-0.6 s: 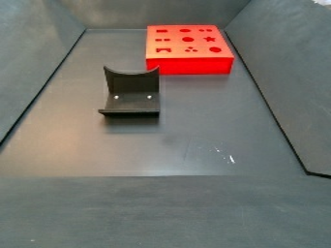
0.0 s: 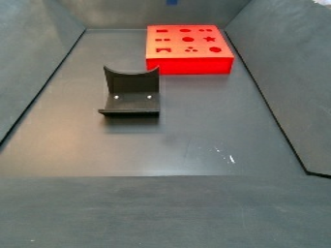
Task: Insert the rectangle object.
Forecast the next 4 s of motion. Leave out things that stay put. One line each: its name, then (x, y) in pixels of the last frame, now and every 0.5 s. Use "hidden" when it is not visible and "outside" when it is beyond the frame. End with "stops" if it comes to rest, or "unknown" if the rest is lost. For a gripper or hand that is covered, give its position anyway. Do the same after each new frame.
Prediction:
blue rectangular peg: (172, 2) (168, 7) (164, 12) (162, 14) stops

